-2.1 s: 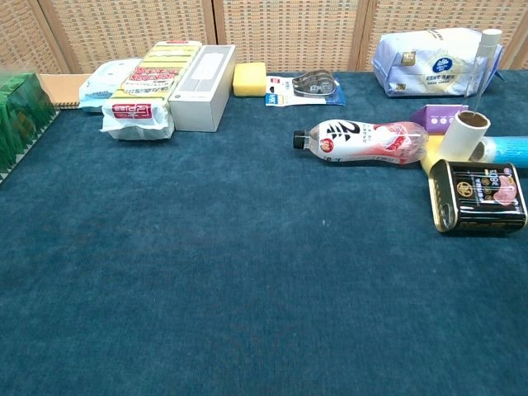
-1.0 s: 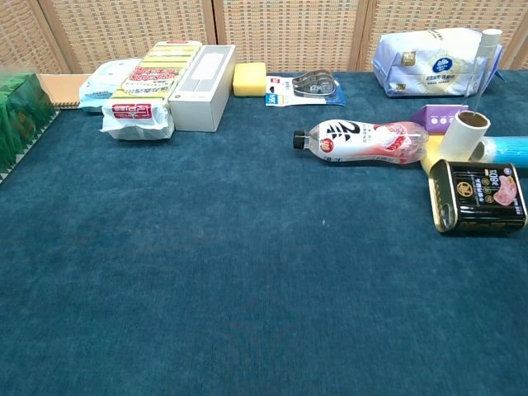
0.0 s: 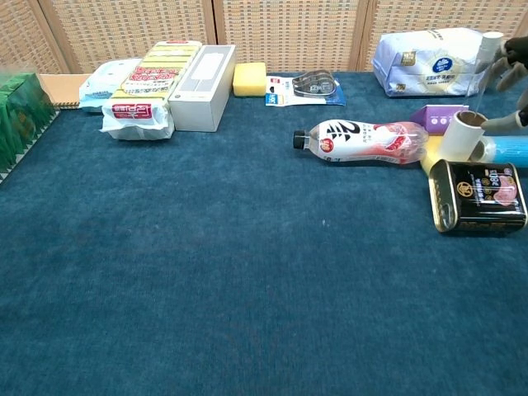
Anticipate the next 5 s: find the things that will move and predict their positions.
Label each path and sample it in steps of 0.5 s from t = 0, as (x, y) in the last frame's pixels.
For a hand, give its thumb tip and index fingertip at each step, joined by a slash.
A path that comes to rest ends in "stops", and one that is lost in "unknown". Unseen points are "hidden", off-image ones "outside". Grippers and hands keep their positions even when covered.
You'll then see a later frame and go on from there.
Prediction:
clear test tube with white cap: (478, 91) (478, 91) (474, 91) (471, 92) (470, 92) (467, 89) (464, 82) (464, 59) (473, 45) (506, 34) (526, 73)
right robot hand: (482, 125)/(479, 87) (475, 120)/(473, 85) (464, 117)/(465, 86) (456, 114)/(460, 87) (451, 108)/(459, 87) (443, 103)/(453, 87) (436, 91)/(448, 81) (435, 62)/(453, 52) (449, 26)/(468, 17) (477, 3)/(497, 0) outside

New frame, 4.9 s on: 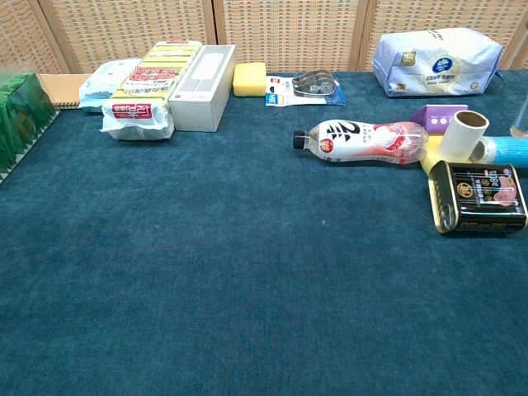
clear test tube with white cap: (526, 73) hidden hidden hidden hidden hidden (526, 162) (507, 68) (450, 46) (469, 41) (499, 37)
right robot hand: outside outside outside outside outside outside (505, 156)/(526, 132) (473, 54)/(504, 37) (422, 21)/(447, 8) (440, 21)/(464, 9) (468, 20)/(492, 9)

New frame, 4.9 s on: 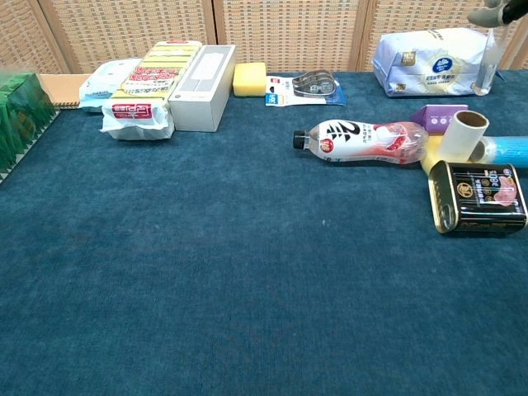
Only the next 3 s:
clear test tube with white cap: (497, 35) (504, 47) (496, 57) (489, 61) (482, 71) (478, 83) (485, 94)
right robot hand: (468, 17)/(491, 5) (471, 35)/(494, 24) (463, 48)/(486, 36) (456, 60)/(478, 49) (449, 75)/(469, 66) (445, 90)/(463, 81) (452, 102)/(454, 84)

